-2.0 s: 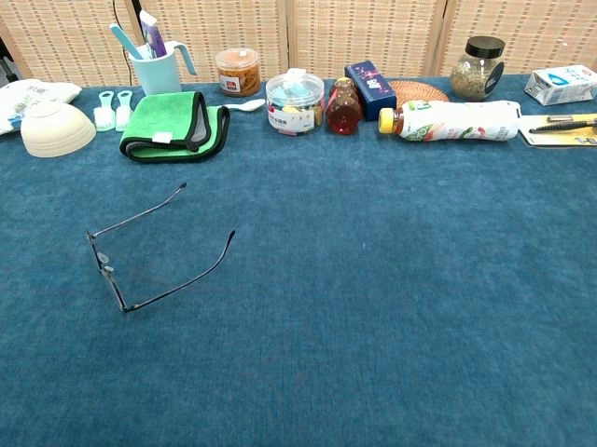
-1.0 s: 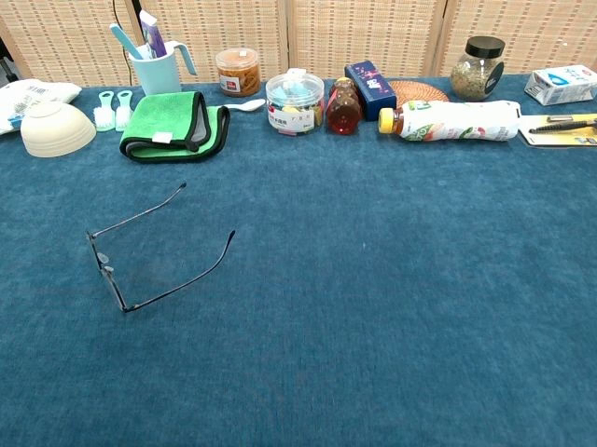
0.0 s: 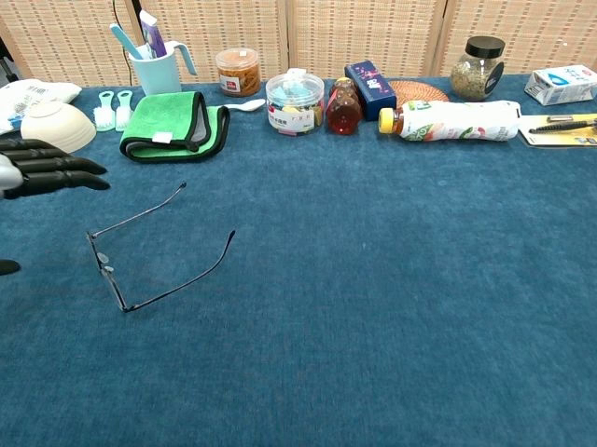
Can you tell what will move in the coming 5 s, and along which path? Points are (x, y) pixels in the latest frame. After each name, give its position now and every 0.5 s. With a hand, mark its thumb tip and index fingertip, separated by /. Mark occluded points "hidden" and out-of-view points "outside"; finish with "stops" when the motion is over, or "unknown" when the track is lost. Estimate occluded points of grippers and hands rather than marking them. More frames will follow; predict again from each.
thin-framed eyeglasses: (155, 248) (155, 248) (191, 237) (216, 219) (216, 218) (216, 218) (216, 218) (218, 217) (222, 215) stops
five-fingered robot hand: (19, 266)/(109, 186) (98, 280)/(182, 208) (166, 270)/(243, 200) (215, 243)/(281, 166) (178, 228)/(260, 151) (168, 245)/(267, 186) (182, 252)/(278, 199) (195, 257)/(289, 208) (205, 258)/(294, 211) (208, 258)/(281, 220) (210, 258)/(275, 223)

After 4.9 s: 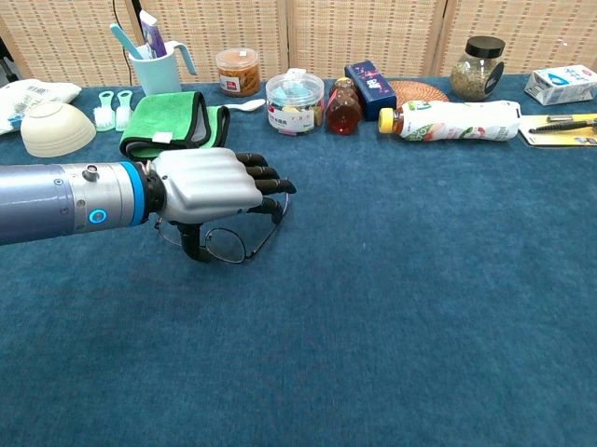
thin-framed eyeglasses: (222, 213) (224, 212) (224, 212) (220, 214) (208, 214) (190, 221) (186, 231) stops
five-fingered robot hand: (209, 258)/(276, 223) (213, 257)/(273, 227) (215, 256)/(260, 232) (212, 256)/(237, 235) (197, 253)/(221, 234) (191, 253)/(210, 233) (199, 251)/(250, 221) (170, 246)/(256, 167) (113, 201)/(179, 93) (115, 215)/(167, 115) (149, 230)/(198, 136)

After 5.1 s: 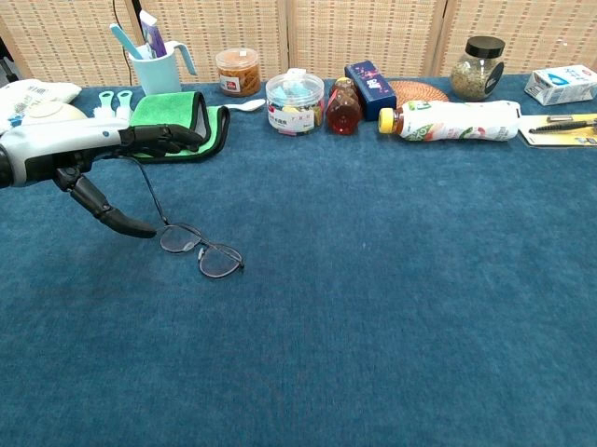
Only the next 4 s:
thin-framed eyeglasses: (187, 232) (194, 238) (198, 246) stops
five-fingered robot hand: (156, 233)/(204, 141) (182, 273)/(237, 178) (199, 307)/(257, 214) (219, 282)/(266, 196) (243, 226)/(271, 158) (246, 219)/(275, 171) (241, 225)/(269, 176) (221, 200)/(254, 143) (115, 172)/(145, 94)

